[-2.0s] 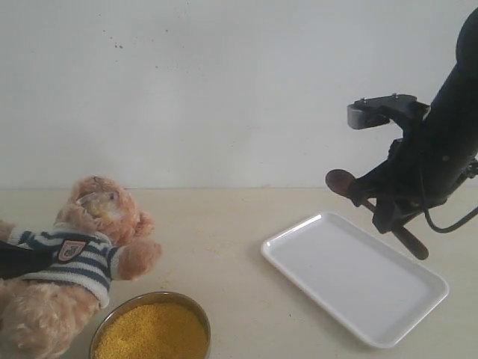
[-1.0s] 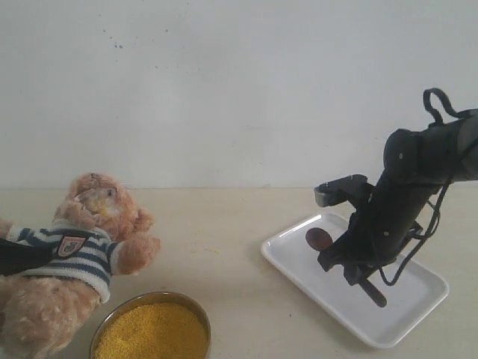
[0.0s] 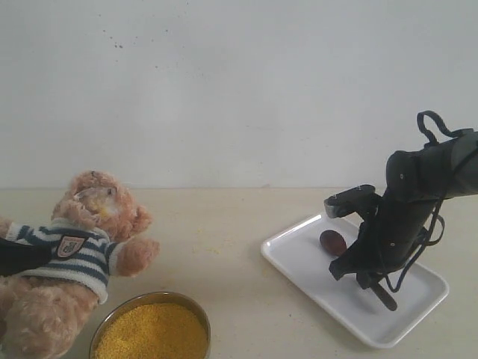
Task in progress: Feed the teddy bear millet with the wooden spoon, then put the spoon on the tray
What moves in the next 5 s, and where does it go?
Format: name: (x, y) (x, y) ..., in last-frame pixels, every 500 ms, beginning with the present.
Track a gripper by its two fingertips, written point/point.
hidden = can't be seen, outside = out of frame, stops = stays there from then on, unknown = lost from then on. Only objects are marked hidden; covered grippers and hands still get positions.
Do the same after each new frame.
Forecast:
wooden spoon: (357, 268) (359, 273) (361, 274) stops
teddy bear in striped sweater: (66, 264) (66, 264) (66, 264) (66, 264) (65, 263) (65, 261) (66, 254) (67, 248) (67, 248) (66, 241) (66, 239)
robot's left gripper: (51, 268)/(57, 257) (51, 268)/(57, 257) (51, 268)/(57, 257) (50, 267)/(57, 257) (50, 267)/(57, 257) (51, 264)/(57, 253) (50, 256)/(56, 244) (54, 252)/(58, 241) (54, 252)/(58, 241) (54, 244)/(58, 233) (53, 242)/(57, 231)
robot's right gripper: (360, 284)/(367, 281) (363, 290)/(370, 287) (351, 295)/(382, 283) (338, 245)/(377, 236) (393, 227)/(394, 227) (426, 178)/(427, 178) outside outside outside outside outside

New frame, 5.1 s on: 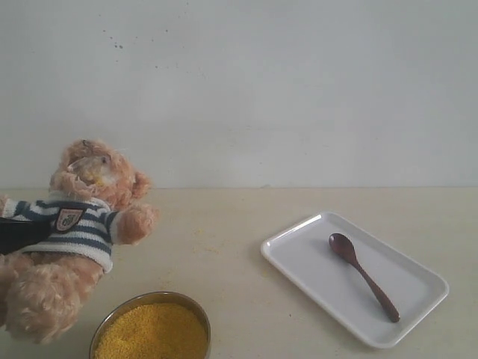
teddy bear in striped sweater: (66, 239) (66, 239) (65, 238) (65, 238) (65, 238) (65, 238) (65, 239) (65, 241) (77, 255) (89, 259) (98, 258)
robot's left gripper: (53, 241)/(57, 231) (53, 241)/(57, 230) (53, 239)/(57, 230) (52, 239)/(57, 229) (52, 239)/(57, 229) (52, 239)/(57, 229) (52, 239)/(57, 229) (52, 239)/(57, 230) (78, 255)/(83, 250) (84, 266)/(89, 260) (65, 272)/(77, 233)

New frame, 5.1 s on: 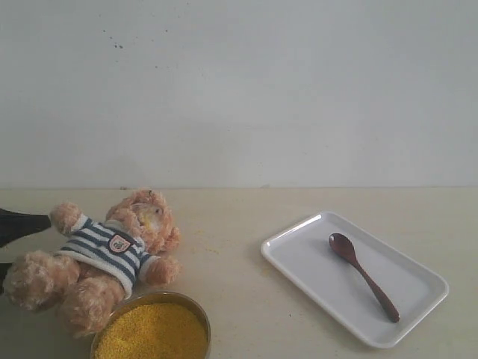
robot's left gripper: (43, 264)/(53, 224) outside outside outside outside outside outside outside outside stops

